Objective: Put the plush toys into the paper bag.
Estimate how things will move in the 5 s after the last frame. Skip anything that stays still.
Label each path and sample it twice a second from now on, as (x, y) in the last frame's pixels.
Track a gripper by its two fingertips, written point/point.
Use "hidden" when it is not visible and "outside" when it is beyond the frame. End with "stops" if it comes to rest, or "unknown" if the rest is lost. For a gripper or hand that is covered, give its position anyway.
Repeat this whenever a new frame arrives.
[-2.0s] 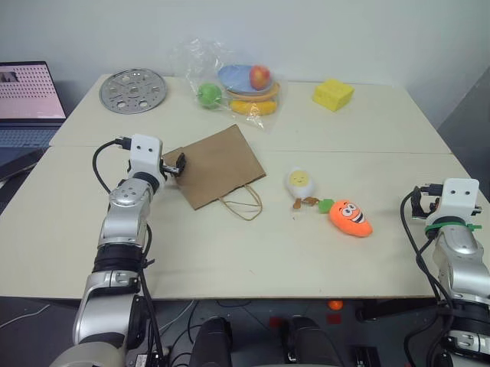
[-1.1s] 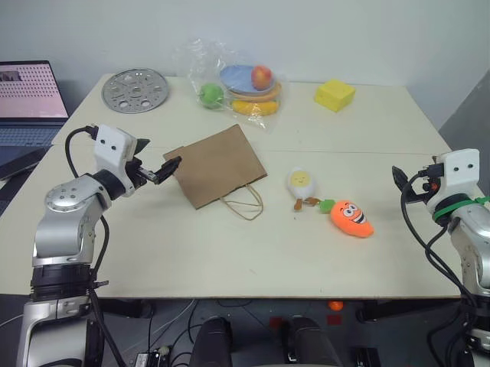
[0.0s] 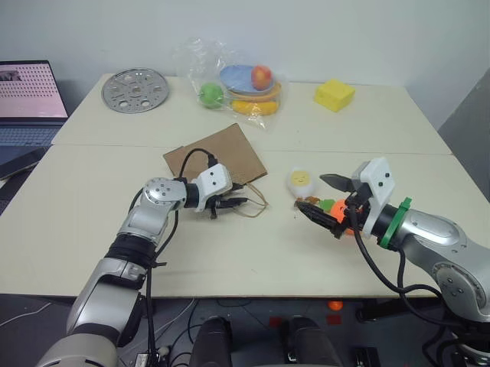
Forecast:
brown paper bag: (217, 166) (217, 166) (217, 166) (217, 165) (217, 165) (218, 168) (216, 171) (207, 161) stops
left gripper: (244, 186)/(248, 200) (247, 183)/(250, 196) (249, 186)/(252, 195) (251, 189)/(253, 193) (250, 177)/(252, 180) (246, 155)/(248, 158) (231, 123)/(233, 127) (195, 73)/(197, 77) (192, 57)/(195, 61) (214, 97)/(217, 101) (224, 108)/(227, 112)
right gripper: (295, 202)/(319, 177) (296, 200)/(321, 174) (296, 198)/(322, 173) (297, 197)/(323, 172) (282, 195)/(304, 175) (248, 193)/(259, 183) (229, 200)/(234, 196) (231, 196)/(235, 192) (232, 195)/(236, 191) (234, 180)/(242, 177) (274, 167)/(288, 158)

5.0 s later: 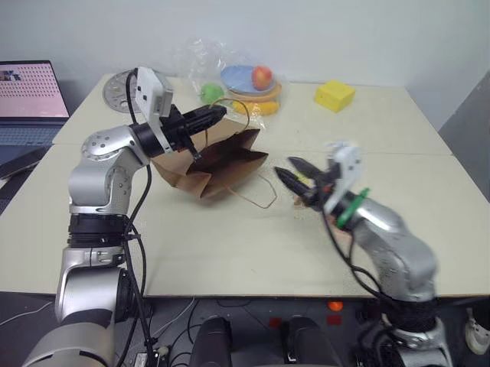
orange carrot plush: (348, 216) (346, 215) (349, 215) (336, 188) (273, 171) (230, 161) (213, 164) stops
white egg plush: (300, 186) (300, 186) (300, 186) (300, 186) (300, 186) (300, 186) (300, 186) (300, 186) (302, 182) (289, 175) (233, 159)
left gripper: (224, 108)/(227, 112) (229, 117)/(231, 121) (228, 119)/(230, 122) (227, 118)/(228, 122) (230, 115)/(232, 119) (235, 114)/(236, 118) stops
right gripper: (274, 167)/(288, 158) (344, 226)/(372, 216) (345, 226)/(365, 216) (341, 201)/(350, 193) (280, 182)/(289, 172) (237, 170)/(244, 158) (221, 170)/(231, 157) (270, 187)/(296, 171) (291, 195)/(308, 186) (290, 187)/(299, 181) (234, 168)/(242, 158)

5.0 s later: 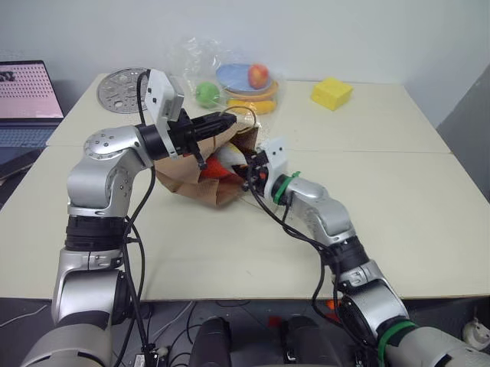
brown paper bag: (209, 162) (209, 162) (210, 162) (211, 164) (212, 164) (218, 161) (245, 159) (247, 167) (248, 174) stops
orange carrot plush: (215, 167) (217, 164) (214, 164) (214, 164) (216, 165) (224, 161) hidden hidden hidden hidden hidden
white egg plush: (233, 159) (237, 159) (237, 162) (238, 164) (239, 165) (246, 161) (269, 137) (260, 144) (255, 158) (252, 164) (252, 164)
left gripper: (235, 115)/(237, 119) (236, 119)/(238, 123) (236, 119)/(238, 123) (236, 119)/(238, 122) (238, 119)/(240, 123) (239, 112)/(241, 116) (276, 83)/(278, 86) (253, 85)/(256, 89) (228, 105)/(240, 119) (188, 126)/(216, 153) (209, 160)/(238, 182)
right gripper: (234, 168)/(242, 158) (236, 170)/(244, 157) (231, 176)/(250, 158) (247, 199)/(268, 177) (247, 221)/(260, 203) (272, 193)/(275, 190) (305, 142)/(309, 139) (267, 125)/(271, 120) (250, 151)/(263, 130) (254, 153)/(273, 112) (304, 175)/(317, 143)

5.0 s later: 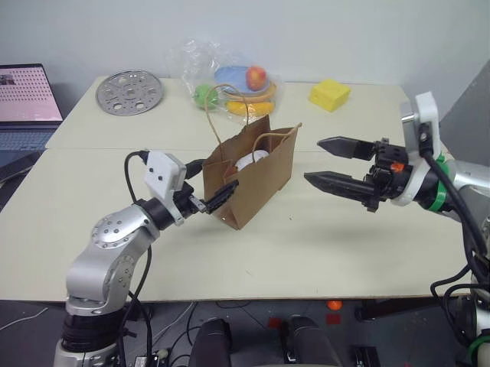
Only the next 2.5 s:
brown paper bag: (250, 174) (250, 174) (256, 173) (297, 160) (317, 198) (318, 198)
left gripper: (209, 160)/(238, 182) (214, 180)/(242, 197) (228, 187)/(233, 189) (256, 157)/(259, 160) (276, 178)/(280, 187) (277, 173)/(283, 189)
right gripper: (304, 175)/(317, 143) (291, 193)/(307, 158) (291, 193)/(308, 158) (352, 169)/(374, 135) (390, 182)/(415, 154) (389, 188)/(415, 159)

